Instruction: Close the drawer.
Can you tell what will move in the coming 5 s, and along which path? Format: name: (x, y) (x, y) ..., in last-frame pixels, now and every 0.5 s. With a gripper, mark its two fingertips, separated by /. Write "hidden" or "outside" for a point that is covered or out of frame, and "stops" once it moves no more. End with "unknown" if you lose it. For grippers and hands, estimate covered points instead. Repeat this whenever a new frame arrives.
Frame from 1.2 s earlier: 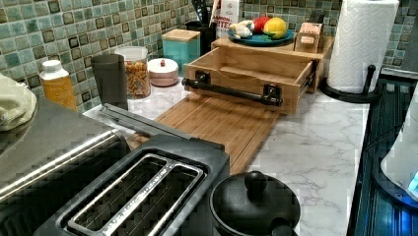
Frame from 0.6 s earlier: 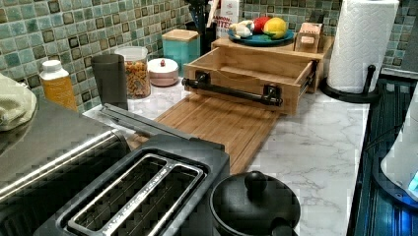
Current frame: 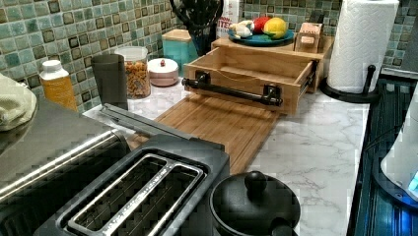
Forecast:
wooden drawer with black handle: (248, 79) (248, 79) (248, 79) (248, 79) (249, 78) (251, 76) (257, 70) (265, 62) stops
black robot gripper: (199, 55)/(202, 55) (189, 79)/(192, 78) (187, 102)/(192, 101) (204, 109)/(208, 107) (217, 106)/(221, 105) (224, 99)/(228, 98) (234, 89)/(238, 89) (248, 78)/(252, 78) stops

